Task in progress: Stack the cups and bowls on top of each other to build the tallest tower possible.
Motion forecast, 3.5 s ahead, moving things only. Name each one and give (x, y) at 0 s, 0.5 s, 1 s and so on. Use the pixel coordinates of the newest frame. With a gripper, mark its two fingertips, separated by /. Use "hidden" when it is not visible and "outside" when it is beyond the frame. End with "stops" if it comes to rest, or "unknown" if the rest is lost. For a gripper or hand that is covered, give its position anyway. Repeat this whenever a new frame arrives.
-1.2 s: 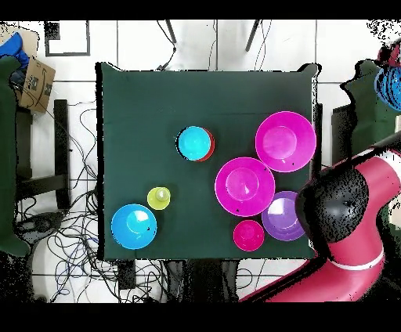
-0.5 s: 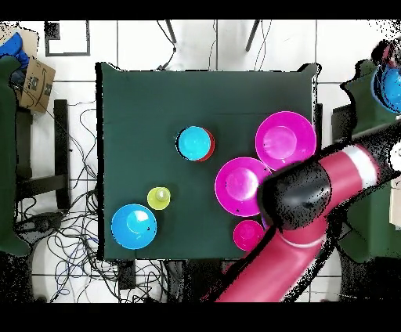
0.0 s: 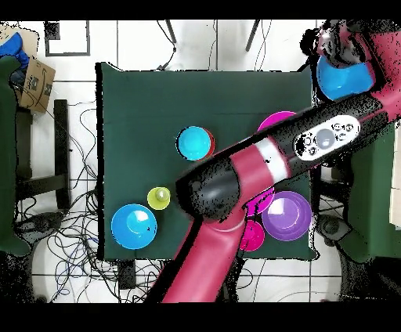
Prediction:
blue bowl: (345, 75) (298, 85) (300, 93) (315, 100) (322, 111) (319, 123) (316, 126) (316, 127)
gripper: (320, 50)/(327, 52) (280, 65)/(287, 66) (285, 73)/(292, 74) (300, 74)/(308, 75) (306, 90)/(313, 92) (302, 101)/(309, 103) (300, 101)/(307, 103) (295, 102)/(303, 103)

